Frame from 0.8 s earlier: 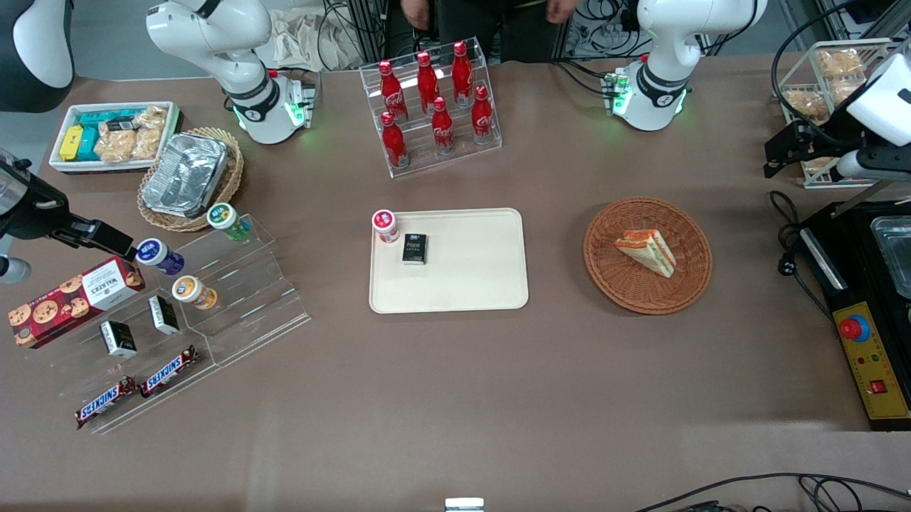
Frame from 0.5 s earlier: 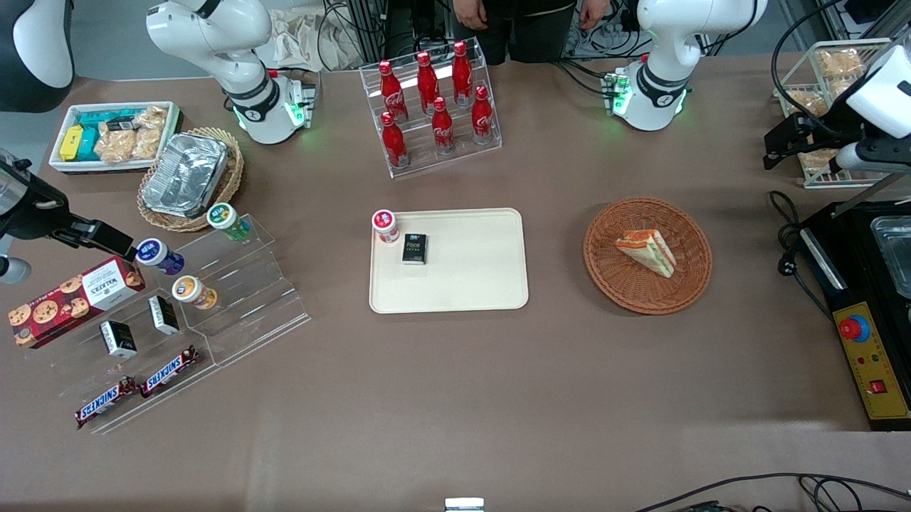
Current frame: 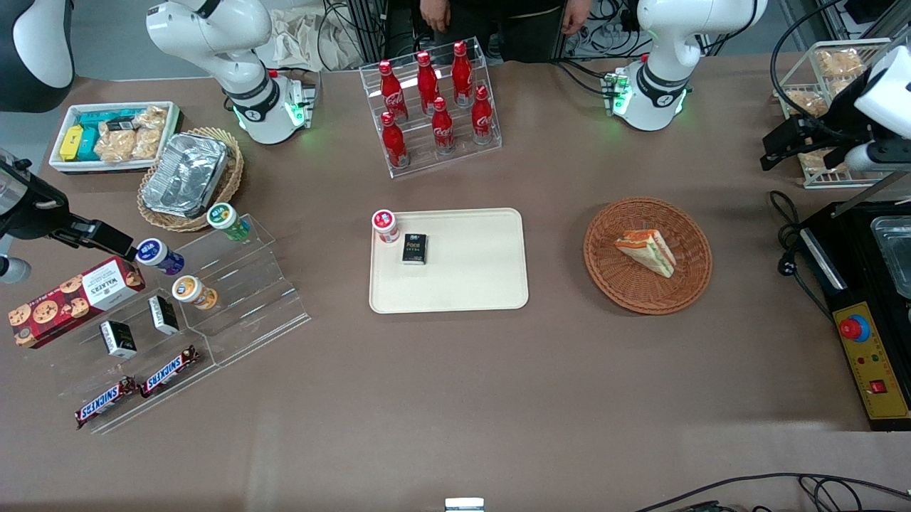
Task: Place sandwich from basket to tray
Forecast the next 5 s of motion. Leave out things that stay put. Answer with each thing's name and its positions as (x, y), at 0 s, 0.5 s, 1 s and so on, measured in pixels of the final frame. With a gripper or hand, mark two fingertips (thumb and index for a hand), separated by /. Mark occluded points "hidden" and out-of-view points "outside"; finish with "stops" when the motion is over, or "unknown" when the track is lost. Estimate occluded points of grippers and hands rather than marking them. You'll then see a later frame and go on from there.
wrapped triangular sandwich: (648, 252) (648, 252) (648, 252) (648, 252) (648, 252) (648, 252) (648, 252) (651, 251) (665, 236) (660, 210) (601, 208)
hand on the left: (447, 20)/(441, 30) (414, 19)/(410, 30) (401, 21)/(398, 33) outside outside (382, 11)/(380, 21) outside outside (457, 10)/(454, 18) (423, 10)/(419, 19) outside
hand on the right: (565, 21)/(567, 33) (535, 13)/(538, 22) (510, 6)/(514, 13) outside (559, 13)/(561, 21) outside outside outside (559, 5)/(563, 12) (544, 11)/(547, 18) (506, 11)/(510, 20)
gripper: (765, 165)/(821, 164) (742, 179)/(777, 147) (725, 191)/(753, 154) (693, 240)/(710, 204) (662, 257)/(678, 223) (653, 261)/(668, 229) (644, 265)/(658, 234) (646, 261)/(652, 249) (664, 235)/(668, 228) (661, 205)/(668, 199) (578, 189)/(588, 186)

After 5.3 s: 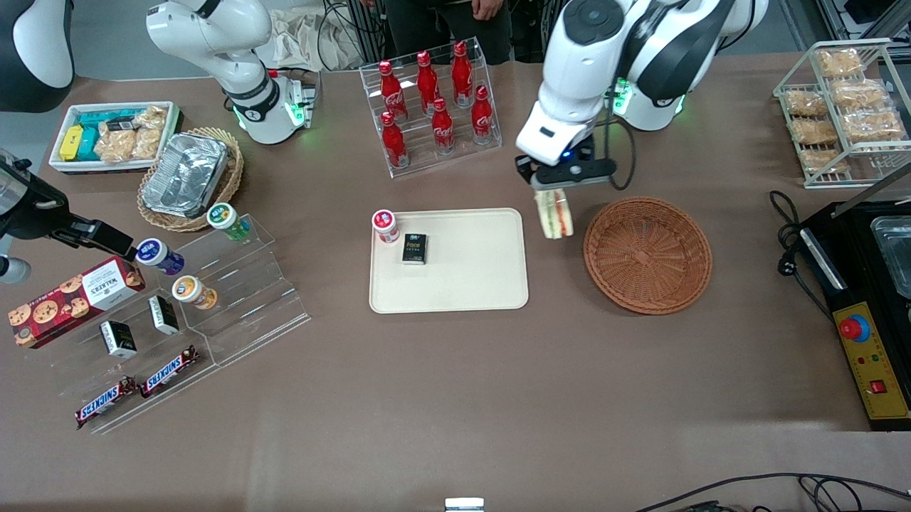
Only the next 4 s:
wrapped triangular sandwich: (554, 210) (535, 227) (516, 244) (506, 250) stops
hand on the left: outside outside (414, 11)/(413, 21) (415, 12)/(414, 22) (420, 14)/(419, 25) (424, 14)/(421, 24) (429, 13)/(426, 23) (441, 13)/(437, 23) (451, 11)/(446, 19)
hand on the right: (474, 11)/(480, 20) (496, 11)/(501, 19) (519, 10)/(522, 19) (526, 13)/(529, 22) (533, 12)/(536, 20) (536, 13)/(539, 22) (541, 12)/(544, 20) (551, 7)/(554, 14) (556, 3)/(560, 10)
gripper: (541, 190)/(551, 188) (515, 213)/(524, 213) (502, 223)/(510, 224) (499, 236)/(507, 237) (490, 240)/(510, 242) (504, 233)/(551, 231) (584, 213)/(638, 209) (692, 162)/(752, 164) (739, 153)/(798, 163)

